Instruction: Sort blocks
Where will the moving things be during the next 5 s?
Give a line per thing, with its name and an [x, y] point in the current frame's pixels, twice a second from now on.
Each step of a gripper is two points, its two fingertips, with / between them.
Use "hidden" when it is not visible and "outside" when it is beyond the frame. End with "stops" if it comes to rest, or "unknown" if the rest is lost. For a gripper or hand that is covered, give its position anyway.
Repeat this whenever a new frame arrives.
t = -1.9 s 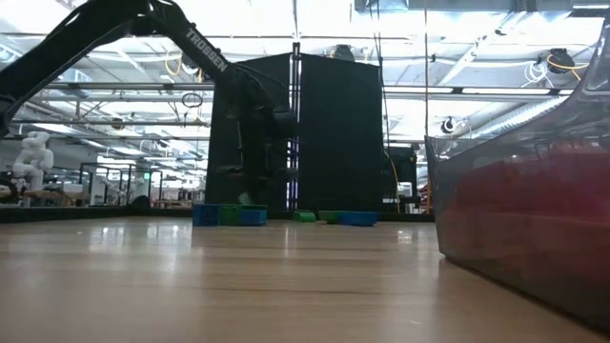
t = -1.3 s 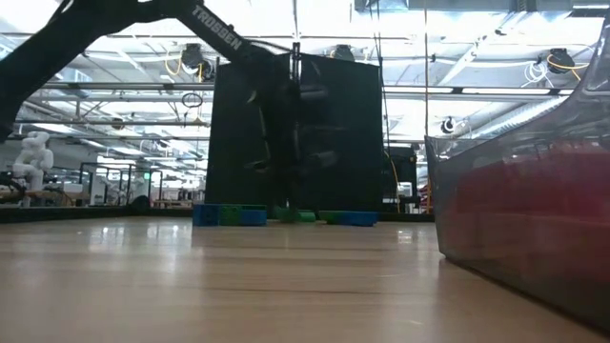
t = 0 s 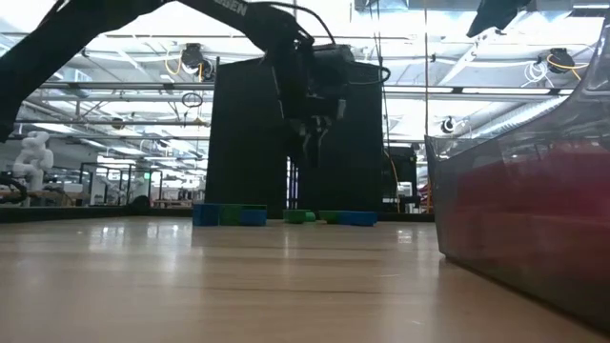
green arch block: [295, 216] [295, 216] [295, 216] [296, 216] [300, 212] [281, 158] [257, 91] [185, 36] [76, 7] hidden hidden
robot's left gripper: [320, 158]/[312, 162] [309, 171]/[292, 175] [313, 188]/[290, 191] [311, 202]/[292, 206] [303, 202]/[294, 204] [316, 133]/[317, 133] [268, 81]/[274, 78] [219, 34]/[232, 28] outside outside outside
robot's right gripper: [468, 34]/[466, 38] [462, 27]/[459, 36] [460, 27]/[458, 36] [460, 27]/[458, 36] [460, 27]/[458, 36] [460, 27]/[457, 35] [454, 22]/[451, 30] [449, 20]/[447, 28] [444, 23]/[442, 31] [431, 34]/[429, 41] [428, 36]/[427, 43]

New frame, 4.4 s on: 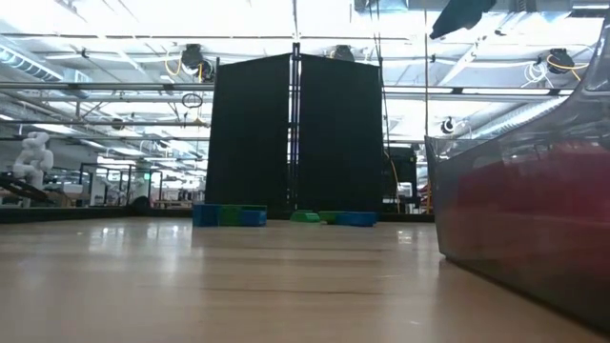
blue cube: [206, 215] [206, 215] [206, 215] [206, 215] [206, 215] [206, 215] [206, 215] [208, 216] [216, 213] [261, 168] hidden
robot's left gripper: outside outside outside outside [27, 66]/[83, 45] [206, 119]/[235, 115] [203, 177]/[231, 174] [221, 208]/[248, 204] [222, 222]/[233, 221] [267, 182]/[275, 179] [360, 18]/[366, 9]
robot's right gripper: [433, 32]/[431, 38] [428, 36]/[427, 43] [428, 37]/[427, 43] [428, 36]/[426, 43] [428, 36]/[426, 43] [430, 38]/[428, 45] [431, 39]/[429, 45] [431, 38]/[429, 45] [431, 39]/[430, 46] [435, 32]/[434, 39] outside

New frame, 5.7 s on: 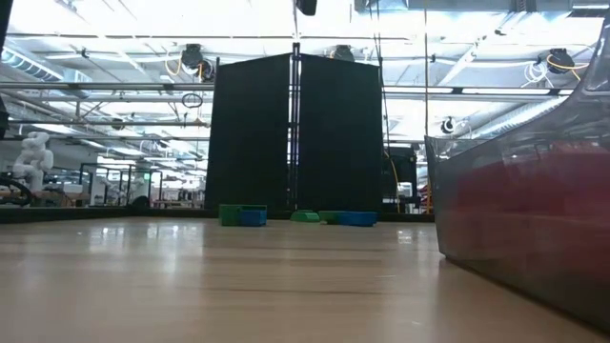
robot's left gripper: outside outside outside outside outside outside [362, 0]/outside [361, 2]/outside [359, 6]/outside [357, 19]/outside [346, 59]/[360, 46]
robot's right gripper: outside outside outside outside outside outside outside/[545, 18] outside outside outside outside

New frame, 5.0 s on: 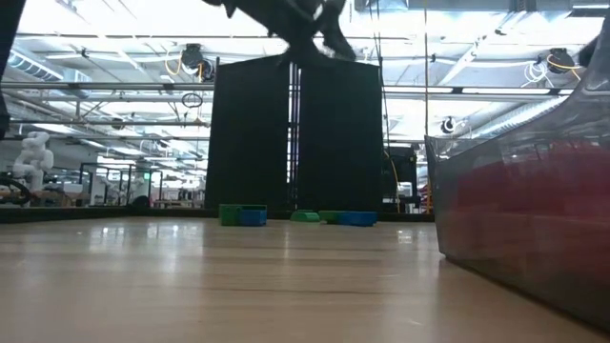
robot's left gripper: [346, 59]/[360, 46] [328, 127]/[342, 123] [298, 149]/[311, 146] [267, 182]/[276, 182] [260, 195]/[266, 197] [249, 195]/[254, 198] [248, 211]/[250, 211] [266, 194]/[269, 194] [278, 101]/[281, 98] outside outside
robot's right gripper: outside outside outside/[594, 79] outside/[582, 80] outside/[583, 82] outside/[583, 82] outside/[583, 82] [554, 61]/[538, 71] [547, 59]/[533, 68] stops

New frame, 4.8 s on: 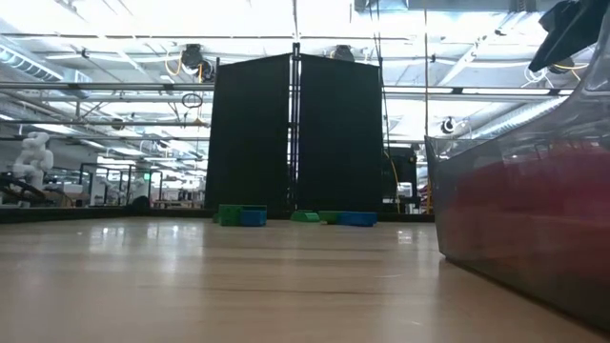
robot's left gripper: outside outside outside outside [51, 73]/[61, 68] [241, 136]/[247, 136] [250, 171]/[257, 169] [228, 178]/[238, 175] [228, 187]/[241, 185] [229, 215]/[243, 217] [236, 215]/[241, 216]

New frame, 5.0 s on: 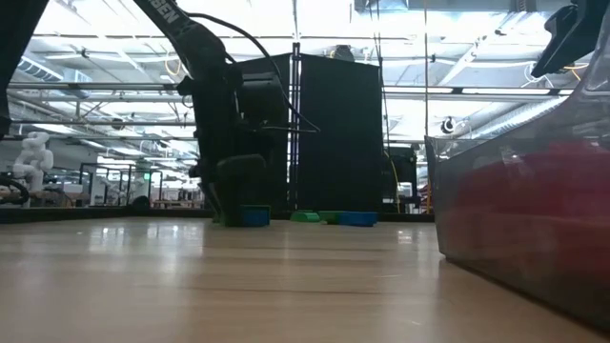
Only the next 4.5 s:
green cube: [232, 215] [131, 141] [30, 66] hidden hidden hidden hidden hidden hidden hidden
robot's left gripper: [236, 215]/[241, 216] [205, 193]/[209, 192] [90, 93]/[91, 85] outside outside outside [239, 107]/[255, 106] [247, 178]/[254, 184] [253, 191]/[256, 195] [255, 178]/[258, 175]

